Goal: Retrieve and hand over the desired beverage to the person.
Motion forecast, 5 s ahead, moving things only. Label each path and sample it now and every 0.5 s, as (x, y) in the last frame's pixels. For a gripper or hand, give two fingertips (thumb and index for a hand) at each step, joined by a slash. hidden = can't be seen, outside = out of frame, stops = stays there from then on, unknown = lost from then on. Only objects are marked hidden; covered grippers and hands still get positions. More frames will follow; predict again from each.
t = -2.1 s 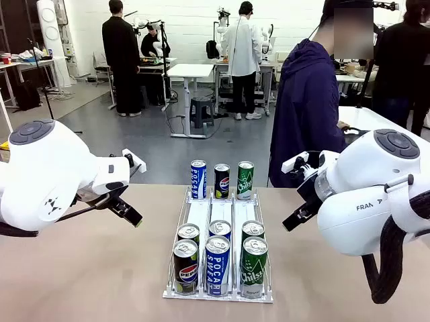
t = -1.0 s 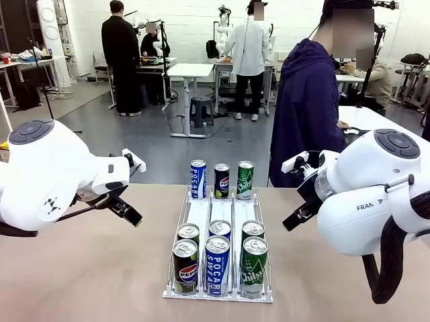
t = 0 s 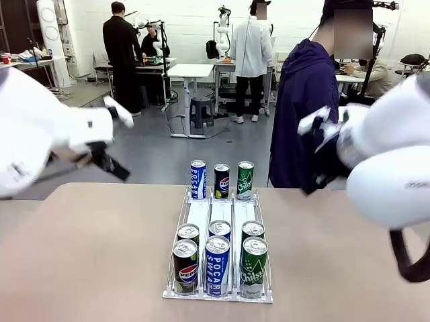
black tray: hidden (377, 144) (377, 144) (375, 143) (370, 134) (361, 130) (350, 131) (337, 132) (306, 132) (255, 129) (239, 130)
hand on the left: outside (394, 159)/(388, 163) (394, 159)/(388, 163) (393, 156)/(387, 160) (391, 145)/(384, 149) (377, 141)/(369, 145) (351, 140)/(343, 144) (315, 137)/(309, 141) (265, 127)/(263, 134) (213, 122)/(211, 128) (195, 121)/(194, 128)
hand on the right: outside (350, 127)/(344, 129) (350, 128)/(344, 129) (349, 125)/(343, 126) (347, 117)/(342, 119) (344, 114)/(349, 118) (348, 115)/(352, 120) (352, 119)/(356, 125) (343, 125)/(339, 131) (297, 126)/(296, 133) (285, 126)/(284, 133)
robot's left gripper: (129, 181)/(106, 164) (108, 114)/(79, 94) (107, 117)/(80, 101) (18, 96)/(17, 104) outside stops
robot's right gripper: (326, 178)/(301, 194) (358, 95)/(324, 116) (362, 102)/(329, 119) outside outside stops

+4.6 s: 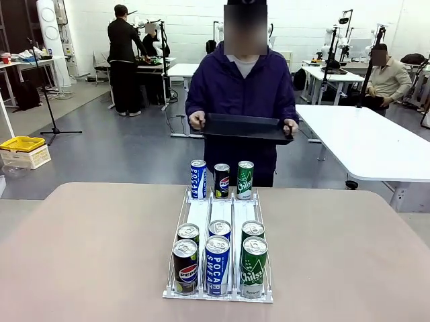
black tray: (245, 129) (238, 130) (232, 131) (225, 131) (218, 128) (215, 131) (216, 133) (220, 129) (224, 128) (224, 132) (223, 136)
hand on the left: (203, 121)/(201, 127) (193, 121)/(192, 128) (184, 121)/(183, 129) (174, 121)/(174, 129) (166, 120)/(168, 128) (163, 121)/(164, 130) (164, 123)/(166, 132) (169, 120)/(170, 129) (176, 119)/(175, 127) (176, 124)/(176, 132) (177, 129)/(177, 136)
hand on the right: (288, 126)/(288, 133) (284, 126)/(283, 133) (280, 126)/(279, 134) (277, 126)/(274, 134) (271, 120)/(269, 129) (270, 122)/(267, 131) (270, 124)/(267, 133) (271, 121)/(270, 130) (272, 122)/(275, 131) (271, 128)/(279, 139) (269, 134)/(283, 146)

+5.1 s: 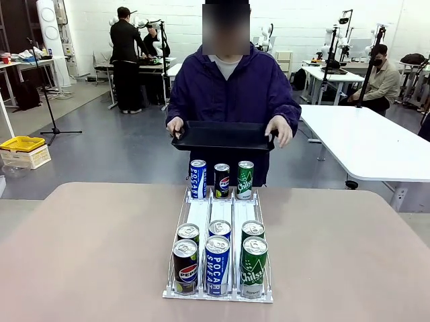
green Chilsung cider can: (245, 180) (245, 180) (245, 176) (249, 141) (250, 121) (250, 118) (249, 134) (247, 155) (246, 176) (245, 180) (245, 180)
hand on the left: (177, 129)/(177, 136) (176, 129)/(177, 136) (175, 129)/(176, 137) (176, 131)/(177, 138) (177, 130)/(177, 138) (177, 130)/(177, 138) (176, 130)/(176, 138) (175, 131)/(175, 138) (174, 131)/(174, 139) (172, 132)/(173, 140) (170, 134)/(171, 142)
hand on the right: (266, 135)/(280, 146) (234, 161)/(250, 170) (239, 160)/(250, 168) (241, 123)/(254, 129) (242, 103)/(256, 107) (243, 99)/(257, 103) (241, 116)/(256, 121) (240, 138)/(254, 144) (238, 159)/(253, 167) (250, 150)/(258, 159) (265, 134)/(264, 144)

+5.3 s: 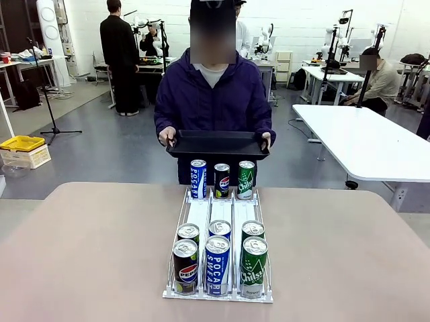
black tray: (218, 144) (220, 141) (223, 137) (225, 135) stops
hand on the left: (170, 138)/(171, 145) (172, 133)/(172, 141) (175, 129)/(176, 137) (177, 127)/(177, 135) stops
hand on the right: (265, 136)/(263, 148) (268, 134)/(266, 144) (272, 130)/(271, 141) (274, 129)/(272, 140) outside outside outside outside outside outside outside
robot's right gripper: outside (372, 161)/(330, 156) (340, 195)/(295, 187) (339, 195)/(294, 187) (328, 206)/(283, 201) (296, 242)/(253, 245) (288, 247)/(246, 249) (283, 252)/(242, 253) (279, 256)/(239, 257) (265, 258)/(251, 259) (256, 254)/(255, 254)

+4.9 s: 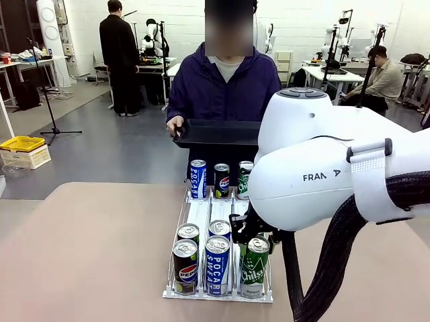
black tray: (225, 134) (226, 134) (226, 134) (226, 132) (225, 135) (223, 146) (220, 156) (218, 166) stops
green Chilsung cider can: (255, 267) (257, 260) (266, 192) (261, 127) (255, 127) (253, 126) (253, 126) (253, 126) (253, 126) (249, 131) (247, 134)
green Chilsung cider can: (252, 249) (251, 251) (250, 266) stops
hand on the left: (179, 125)/(178, 134) (179, 125)/(179, 134) (179, 124)/(179, 134) (178, 123)/(178, 132) (175, 124)/(173, 135) (168, 131)/(164, 146) (163, 140)/(159, 157) (158, 148)/(153, 167) stops
hand on the right: outside outside outside outside (280, 123)/(278, 137) (286, 130)/(284, 150) (283, 136)/(284, 160) (279, 142)/(283, 169) (279, 141)/(283, 168) (283, 140)/(286, 170) (286, 141)/(286, 171)
robot's right gripper: (264, 253)/(247, 254) (269, 254)/(245, 255) (288, 179)/(256, 178) (280, 104)/(251, 101) (271, 110)/(243, 106) (270, 108)/(242, 105) (270, 108)/(243, 105) (270, 108)/(243, 105) (270, 108)/(242, 105) (263, 115)/(238, 113) (260, 121)/(239, 119)

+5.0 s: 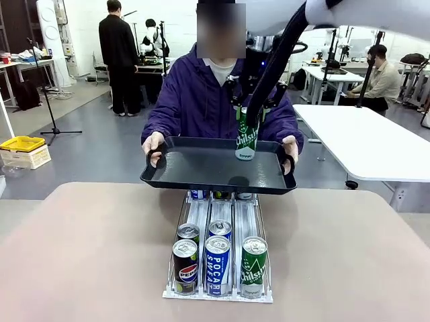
black tray: (219, 165) (220, 163) (221, 161) (222, 163) (223, 156) (224, 148) (224, 143) stops
green Chilsung cider can: (247, 134) (249, 139) (250, 142) (252, 148) (252, 142) (252, 134) (251, 130) (249, 131) stops
hand on the left: (155, 148)/(155, 164) (155, 146)/(155, 163) (156, 144)/(156, 161) (157, 145)/(157, 162) (159, 140)/(160, 156) (162, 134)/(163, 148) (165, 130)/(167, 143) (170, 131)/(171, 143) (175, 132)/(176, 143) stops
hand on the right: (286, 141)/(286, 171) (286, 139)/(287, 168) (287, 138)/(287, 167) (287, 141)/(288, 169) (285, 139)/(286, 162) (283, 136)/(284, 153) (280, 134)/(281, 148) (276, 136)/(277, 148) (272, 137)/(272, 149) stops
robot's right gripper: (260, 121)/(239, 119) (261, 127)/(241, 125) (262, 130)/(242, 128) (265, 132)/(244, 130) (270, 129)/(238, 126) (269, 123)/(236, 119) (306, 96)/(267, 90) (331, 131)/(291, 129) (329, 125)/(289, 122) (334, 121)/(296, 118) outside/(429, 66)

